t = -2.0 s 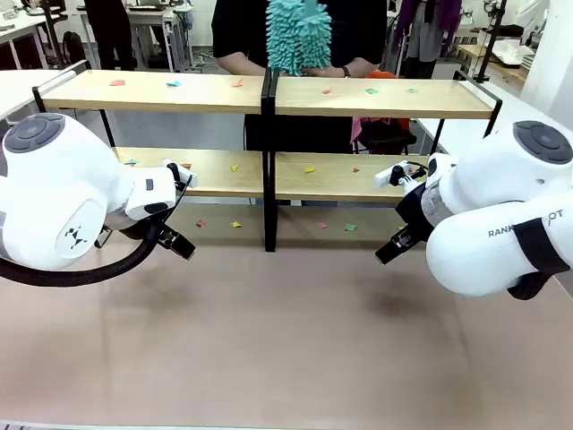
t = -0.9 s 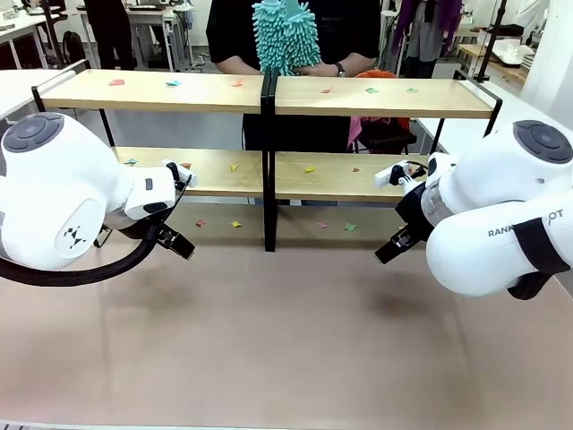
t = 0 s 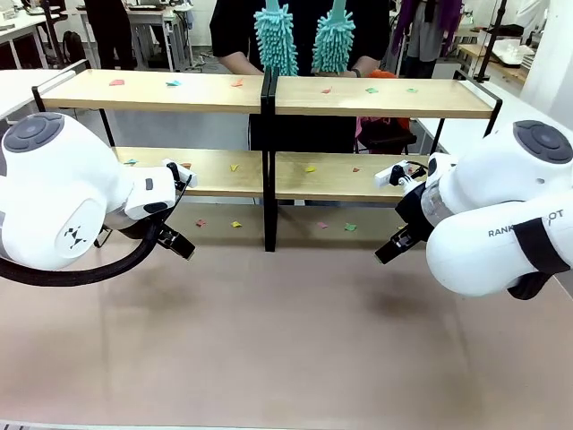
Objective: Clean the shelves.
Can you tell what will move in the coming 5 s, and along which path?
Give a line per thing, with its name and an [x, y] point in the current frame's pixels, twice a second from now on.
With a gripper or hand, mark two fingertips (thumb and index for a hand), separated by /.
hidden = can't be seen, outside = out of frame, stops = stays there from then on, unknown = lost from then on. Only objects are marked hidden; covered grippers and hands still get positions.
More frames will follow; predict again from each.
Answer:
turquoise microfiber duster: [334, 32] [333, 34] [329, 34] [328, 34] [329, 34] [330, 32] [338, 22] [355, 14] [392, 32] [390, 29] [387, 26]
hand on the right: [322, 69]/[312, 73] [322, 73]/[312, 77] [321, 73]/[310, 77] [321, 73]/[310, 78] [321, 73]/[310, 78] [323, 66]/[313, 70] [329, 31]/[322, 37] [341, 20]/[334, 27] [353, 31]/[360, 47] [351, 27]/[358, 44] [349, 24]/[356, 41]
robot's left gripper: [185, 258]/[154, 238] [190, 274]/[169, 252] outside outside outside outside outside outside [0, 29]/outside stops
robot's right gripper: [405, 238]/[375, 258] [427, 241]/[399, 262] outside outside outside outside outside outside/[554, 30] outside/[537, 39] outside/[536, 39] outside/[528, 52]

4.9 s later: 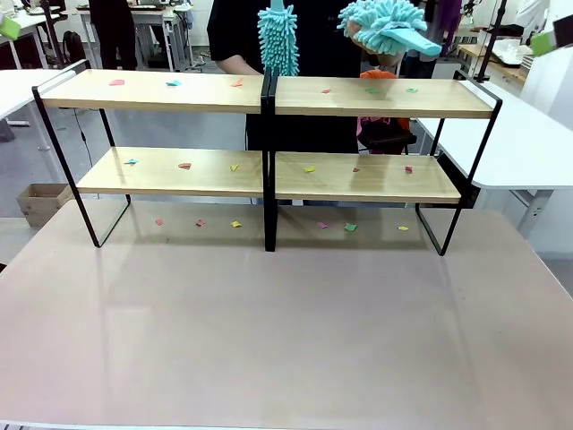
turquoise microfiber duster: [388, 27] [382, 25] [380, 21] [378, 19] [379, 19] [381, 19] [383, 21] [410, 19] [503, 31] [512, 79] [520, 127]
turquoise microfiber duster: [278, 34] [278, 34] [278, 35] [278, 36] [278, 36] [278, 37] [285, 37] [297, 39] [293, 40] [279, 42] [265, 44]
hand on the right: [350, 24]/[357, 41] [347, 22]/[353, 38] [346, 18]/[351, 35] [344, 16]/[350, 33] [345, 15]/[351, 33] [346, 16]/[352, 33] [339, 25]/[345, 37] [349, 87]/[348, 95] [364, 160]/[367, 173] [357, 164]/[359, 177] [350, 169]/[352, 181]
robot's right gripper: outside/[534, 43] [500, 51]/[459, 24] [449, 53]/[416, 6] [399, 63]/[389, 4] [385, 36]/[383, 12] [382, 28]/[382, 25] [389, 30]/[388, 21] [422, 11]/[421, 1] outside outside outside

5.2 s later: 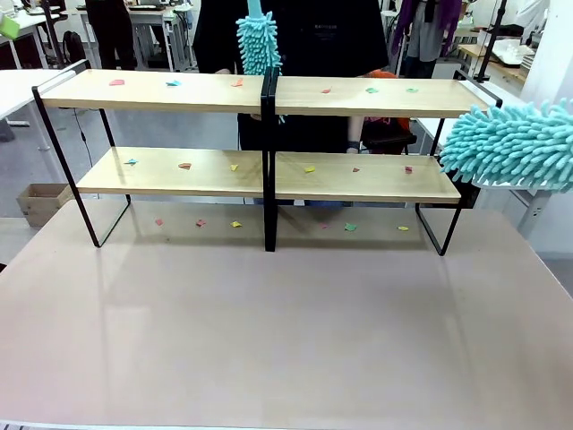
turquoise microfiber duster: [524, 146] [524, 145] [517, 119] [463, 18] [383, 3] [416, 9] [512, 21] [517, 30] [521, 38] [525, 43] [531, 39]
turquoise microfiber duster: [259, 45] [281, 59] [311, 89] [290, 73] [249, 28] [229, 51] [198, 48] [177, 39] [156, 30] [204, 55] [249, 156]
red paper scrap: [117, 82] [117, 82] [117, 82] [117, 82] [117, 82] [117, 82] [109, 100] [90, 145] [70, 190] [58, 217] [58, 217]
orange paper scrap: [237, 83] [237, 83] [237, 83] [237, 83] [235, 83] [214, 81] [185, 81] hidden hidden hidden hidden
hand on the left: outside outside outside [255, 47]/[247, 53] [230, 6]/[221, 10] [237, 19]/[224, 21] [218, 23]/[206, 20] [205, 22]/[194, 15] [192, 22]/[181, 10] outside [235, 131]/[229, 137]
hand on the right: [347, 170]/[349, 183] [290, 111]/[285, 117] [314, 95]/[306, 104] [310, 99]/[305, 111] [341, 155]/[341, 168] [341, 161]/[343, 173] [338, 159]/[340, 172] [337, 159]/[339, 172] [336, 159]/[338, 172] [335, 159]/[337, 172] [331, 159]/[333, 172]

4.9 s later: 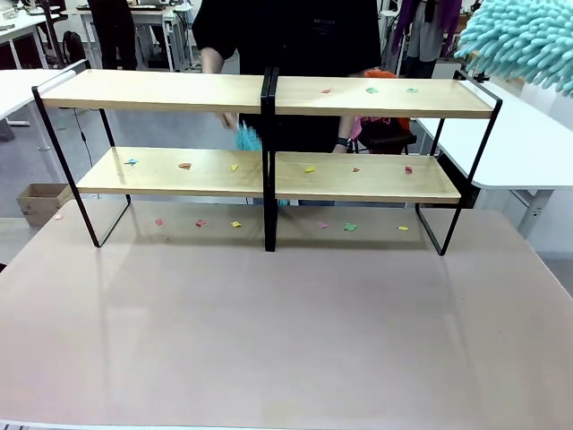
turquoise microfiber duster: [528, 44] [542, 18] [540, 25] [536, 31] [529, 35] [483, 35] [399, 47] [358, 67] [381, 77] [444, 80] [533, 66]
turquoise microfiber duster: [250, 149] [245, 184] [235, 186] hidden [243, 184] [250, 174] [244, 158] [238, 169] [207, 187] [146, 193] [143, 189]
red paper scrap: [326, 90] [326, 90] [326, 90] [326, 90] [326, 90] [326, 90] [326, 90] hidden hidden hidden [469, 90]
green paper scrap: [372, 90] [372, 90] [372, 90] [372, 90] [372, 90] [372, 90] [372, 90] hidden hidden hidden [421, 169]
pink paper scrap: [158, 222] [158, 222] [158, 222] [158, 222] [158, 222] [158, 222] [158, 222] [158, 222] [158, 222] hidden [123, 219]
yellow paper scrap: [236, 224] [236, 224] [236, 224] [236, 224] [236, 224] [236, 224] [236, 224] [228, 225] [215, 226] hidden [110, 223]
hand on the left: [235, 124]/[229, 130] [235, 159]/[229, 167] [226, 174]/[221, 182] [232, 190]/[226, 196] [235, 158]/[230, 167] [244, 137]/[239, 148] [240, 118]/[232, 129] [240, 127]/[228, 133] [226, 143]/[213, 146] [192, 146]/[176, 148] [191, 146]/[173, 148]
hand on the right: [332, 159]/[334, 172] [327, 159]/[329, 171] [332, 174]/[335, 186] [335, 191]/[339, 200] [334, 163]/[336, 176] [341, 159]/[343, 172] [345, 160]/[347, 173] [342, 157]/[344, 170] [340, 155]/[341, 167] [336, 154]/[338, 167] [333, 154]/[335, 167]
robot's left gripper: outside [251, 23]/[218, 13] [273, 35]/[242, 28] [273, 15]/[238, 12] [272, 17]/[235, 14] [274, 14]/[237, 11] stops
robot's right gripper: outside outside outside outside outside outside [405, 66]/[399, 61] [369, 93]/[363, 89] [386, 103]/[379, 99] [471, 102]/[464, 98] [545, 91]/[537, 88]

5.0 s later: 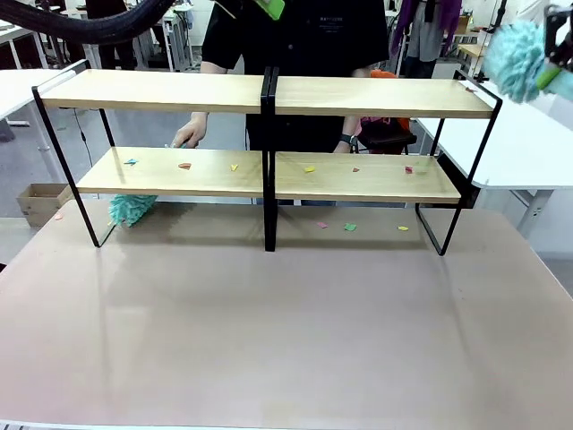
turquoise microfiber duster: [533, 66] [497, 41] [497, 43] [497, 44] [497, 45] [497, 47] [497, 48] [436, 34] [463, 63] [506, 72] [501, 27]
turquoise microfiber duster: [143, 189] [204, 163] hidden hidden hidden hidden hidden [251, 188] [255, 174] [243, 131] [235, 94]
hand on the left: [191, 146]/[173, 148] [227, 135]/[215, 135] [231, 150]/[220, 152] [234, 165]/[225, 169] [237, 180]/[230, 186] [241, 195]/[235, 202] [242, 193]/[238, 202] [245, 167]/[240, 176] [254, 141]/[247, 150] [238, 85]/[228, 92] [231, 57]/[219, 63]
hand on the right: [333, 154]/[335, 167] [338, 156]/[339, 168] [338, 167]/[341, 178] [339, 178]/[343, 187] [340, 189]/[345, 197] [341, 201]/[346, 206] [344, 176]/[346, 188] [338, 162]/[340, 175] [354, 161]/[356, 174] [350, 161]/[352, 174] [344, 161]/[346, 174]
robot's right gripper: [545, 91]/[537, 88] [519, 66]/[513, 60] [494, 89]/[489, 84] outside outside outside outside [459, 57]/[453, 54] [485, 94]/[478, 91] [550, 91]/[541, 90] [522, 45]/[514, 42]

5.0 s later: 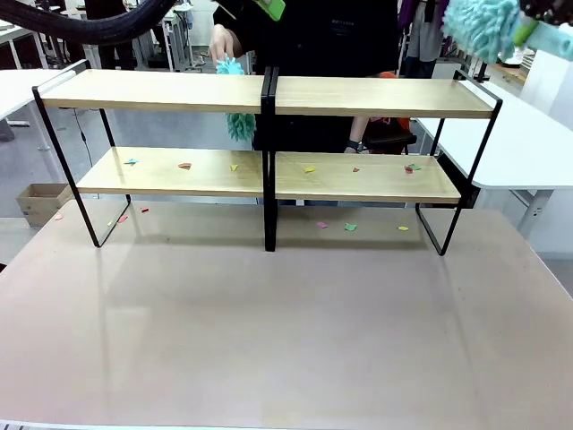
turquoise microfiber duster: [501, 27] [486, 9] [497, 16] [521, 156] [517, 169] [517, 168] [517, 168] [518, 168] [523, 158] [538, 133] [533, 126]
turquoise microfiber duster: [235, 94] [233, 128] [194, 136] [141, 140] [115, 138] [124, 124] [185, 123] [242, 177] [244, 186] [230, 193] hidden
blue paper scrap: [132, 162] [132, 162] [132, 162] hidden [121, 203] [121, 203] [121, 203] [121, 203] [121, 203] [121, 203] hidden
orange paper scrap: [184, 166] [184, 166] [167, 165] hidden [96, 224] [96, 224] [96, 224] [96, 224] [96, 224] [96, 224] hidden
yellow paper scrap: [234, 168] hidden hidden hidden [94, 220] [94, 220] [94, 220] [94, 220] [94, 220] [94, 220] hidden
hand on the left: [231, 57]/[219, 63] [239, 83]/[227, 88] [220, 89]/[208, 93] [191, 97]/[176, 100] [171, 111]/[161, 110] [177, 89]/[165, 93] [199, 83]/[187, 87] [226, 142]/[222, 153] [234, 166]/[229, 175] [230, 193]/[225, 202] outside
hand on the right: [344, 161]/[346, 174] [344, 160]/[346, 172] [344, 160]/[346, 173] [344, 161]/[346, 174] [343, 161]/[345, 174] [340, 161]/[342, 174] [336, 161]/[338, 174] [331, 160]/[333, 173] [328, 161]/[330, 174] [329, 177]/[332, 188] [331, 199]/[337, 205]
robot's left gripper: [275, 13]/[238, 11] [275, 13]/[238, 10] [275, 13]/[239, 10] [275, 13]/[239, 10] [275, 13]/[239, 10] [275, 13]/[239, 10] [275, 13]/[239, 10] [275, 13]/[239, 10] [294, 23]/[258, 20] [313, 126]/[279, 110] [317, 189]/[284, 167]
robot's right gripper: [522, 45]/[514, 42] [529, 21]/[525, 14] outside outside outside outside outside outside outside outside outside

